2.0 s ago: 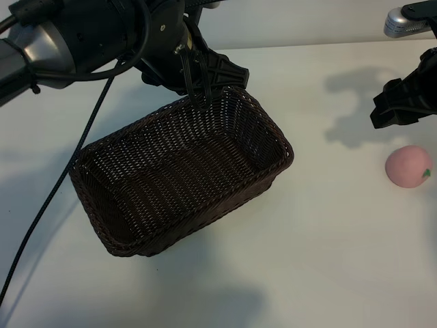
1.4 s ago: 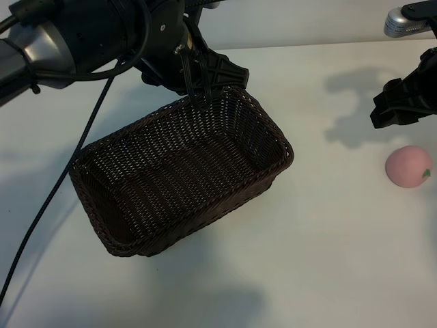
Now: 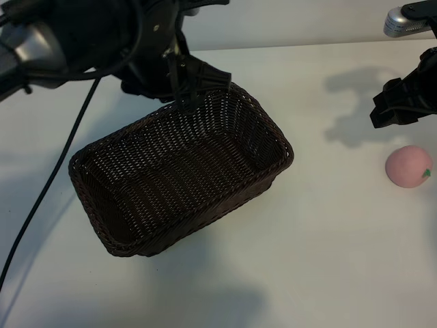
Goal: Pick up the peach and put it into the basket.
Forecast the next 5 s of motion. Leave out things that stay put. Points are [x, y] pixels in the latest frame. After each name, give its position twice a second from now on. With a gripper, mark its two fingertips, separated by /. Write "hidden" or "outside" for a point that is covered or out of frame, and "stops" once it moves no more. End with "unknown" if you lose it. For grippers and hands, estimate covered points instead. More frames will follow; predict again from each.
dark brown wicker basket: [182, 169] [182, 169] [182, 169] [182, 169] [182, 169] [182, 169] [187, 173] [205, 183] [209, 180] [204, 174] [214, 157]
left gripper: [203, 95]/[161, 100] [136, 151]/[92, 164] [127, 168]/[77, 187] [118, 184]/[62, 209] [122, 195]/[66, 223] [128, 204]/[78, 231] [122, 211]/[87, 232] [107, 207]/[100, 209] [110, 193]/[103, 196] [105, 169]/[99, 172] [113, 147]/[107, 150]

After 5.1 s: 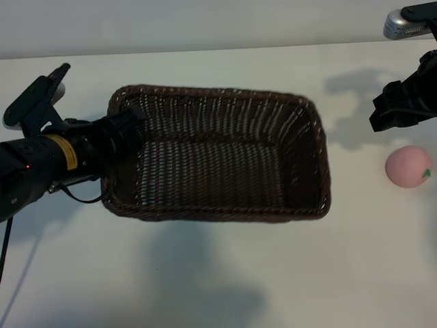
dark brown wicker basket: [216, 154] [208, 134] [224, 126] [245, 122] [258, 121] [258, 125] stops
left gripper: [115, 144]/[109, 147] [106, 131]/[100, 133] [126, 121]/[120, 124] [153, 113]/[147, 116] [169, 110]/[163, 113] [170, 114]/[164, 117] [173, 103]/[158, 115] [177, 83]/[149, 109] [157, 68]/[130, 89] [118, 46]/[88, 67] [61, 24]/[29, 45]

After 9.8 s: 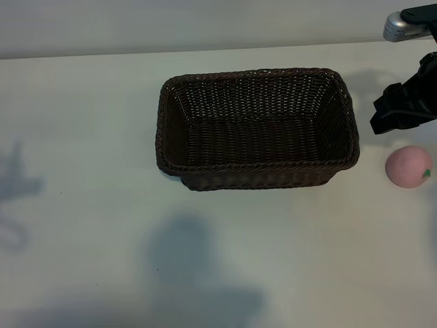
right gripper: [374, 132]/[380, 133] [374, 132]/[380, 133] [374, 132]/[380, 133] [374, 132]/[380, 133] [374, 132]/[380, 133] [374, 132]/[380, 133] [384, 133]/[397, 131] [397, 135]/[419, 129] [391, 156]/[431, 153] [391, 170]/[430, 166] [408, 169]/[423, 164]

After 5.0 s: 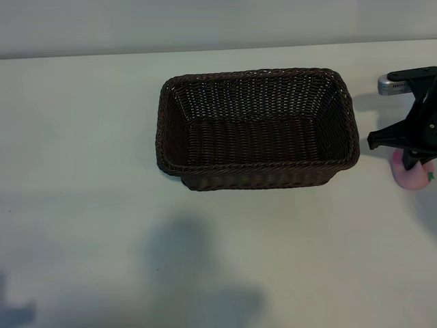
pink peach: [412, 169] [377, 144] [341, 118] [306, 93] [293, 123] [284, 139] [279, 143] stops
right gripper: [408, 169]/[423, 164] [374, 143]/[388, 137] [341, 116]/[353, 111] [307, 89]/[318, 84] [293, 121]/[303, 115] [280, 136]/[301, 129] [270, 122]/[308, 113] [330, 80]/[372, 72] outside outside outside

